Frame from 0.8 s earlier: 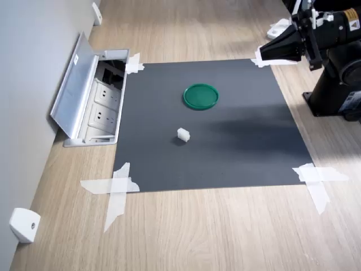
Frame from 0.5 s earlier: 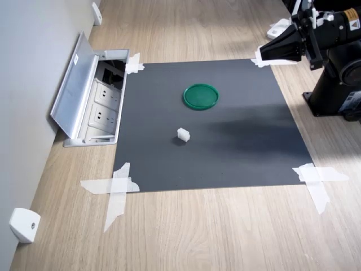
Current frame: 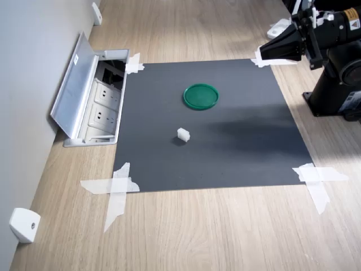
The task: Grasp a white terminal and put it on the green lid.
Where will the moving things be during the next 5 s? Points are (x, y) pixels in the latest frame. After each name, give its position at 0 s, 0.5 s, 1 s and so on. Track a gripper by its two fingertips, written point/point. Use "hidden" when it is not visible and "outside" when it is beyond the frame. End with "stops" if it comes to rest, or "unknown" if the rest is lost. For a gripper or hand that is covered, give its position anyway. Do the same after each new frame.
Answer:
black robot gripper: (261, 53)/(262, 55) (261, 52)/(262, 55) (261, 52)/(262, 54) (255, 51)/(256, 54) (241, 50)/(243, 53) (227, 49)/(230, 52) (210, 70)/(218, 78) (192, 103)/(207, 120) (182, 117)/(197, 139) (178, 125)/(191, 147) (178, 133)/(189, 149)

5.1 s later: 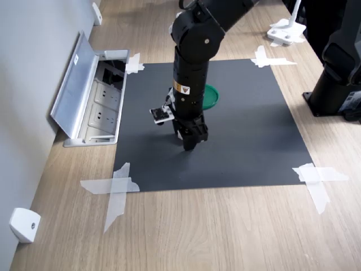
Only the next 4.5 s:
white terminal block: (183, 135) (184, 136) (192, 101) (196, 95) (200, 89) stops
black robot gripper: (179, 134)/(188, 149) (181, 136)/(188, 145) (188, 100)/(196, 109) (193, 95)/(200, 103) (198, 89)/(204, 96) (196, 85)/(206, 97) (192, 64)/(202, 80) (214, 38)/(220, 48) (244, 32)/(246, 36) (254, 45)/(255, 47)

